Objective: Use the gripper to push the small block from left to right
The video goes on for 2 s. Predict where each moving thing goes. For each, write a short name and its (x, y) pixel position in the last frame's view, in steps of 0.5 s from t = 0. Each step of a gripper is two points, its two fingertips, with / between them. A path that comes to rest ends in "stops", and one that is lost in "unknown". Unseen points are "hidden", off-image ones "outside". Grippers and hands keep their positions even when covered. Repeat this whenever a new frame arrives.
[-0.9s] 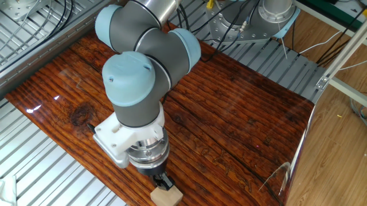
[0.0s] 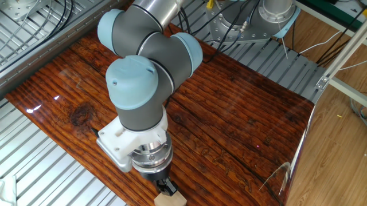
gripper: (162, 190)/(162, 190) (161, 191)/(161, 191) (160, 194)/(160, 194) (159, 194)/(158, 194) (152, 187)/(152, 187)

